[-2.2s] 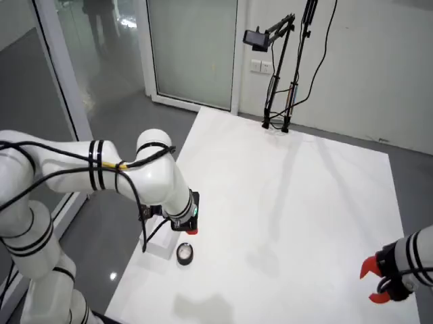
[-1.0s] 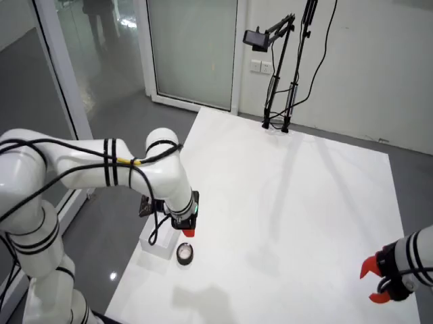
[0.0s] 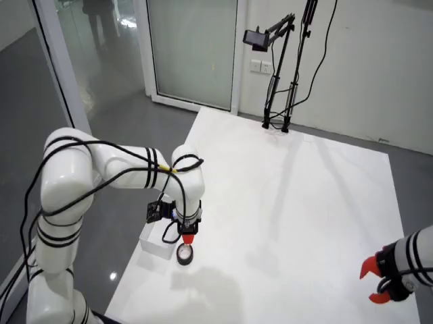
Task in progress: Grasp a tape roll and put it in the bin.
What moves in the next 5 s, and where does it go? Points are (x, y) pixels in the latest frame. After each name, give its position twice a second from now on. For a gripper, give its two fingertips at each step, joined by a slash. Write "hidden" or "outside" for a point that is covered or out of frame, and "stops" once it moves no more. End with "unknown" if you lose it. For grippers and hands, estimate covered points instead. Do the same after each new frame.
black tape roll: (185, 254) (185, 254) (185, 254) (185, 254) (185, 254) (185, 254) (185, 254) (185, 253) (186, 252) (188, 253) (188, 245)
gripper: (189, 226)/(188, 240) (189, 225)/(189, 241) (188, 227)/(187, 242) (187, 229)/(187, 244) (187, 234)/(186, 249) (187, 235)/(186, 250) (188, 236)/(187, 251) (188, 237)/(188, 250) (189, 244)/(189, 244) (191, 246)/(191, 247) (191, 236)/(191, 237)

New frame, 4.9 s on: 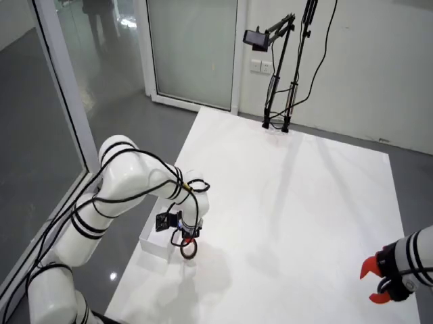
black tape roll: (189, 248) (183, 233) (171, 220) (164, 213) (162, 214) (163, 222) (164, 228) stops
gripper: (191, 239)/(191, 240) (185, 222)/(185, 223) (173, 209)/(173, 210) (163, 198)/(163, 199) (163, 204)/(164, 204) (165, 212)/(165, 212) (165, 206)/(167, 223) (169, 216)/(169, 216) (176, 214)/(176, 214) (183, 203)/(183, 203) (193, 210)/(193, 210)

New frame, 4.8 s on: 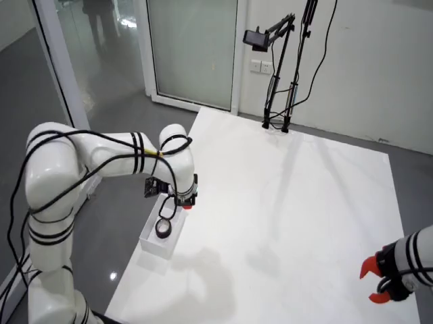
gripper: (189, 205)/(189, 205) (199, 221)/(199, 222) (203, 239)/(203, 239) (203, 246)/(203, 246) (203, 247)/(203, 248) (202, 238)/(202, 239) (200, 229)/(200, 229) (201, 235)/(201, 236) (202, 237)/(202, 237) (200, 231)/(200, 231) (201, 233)/(201, 233)

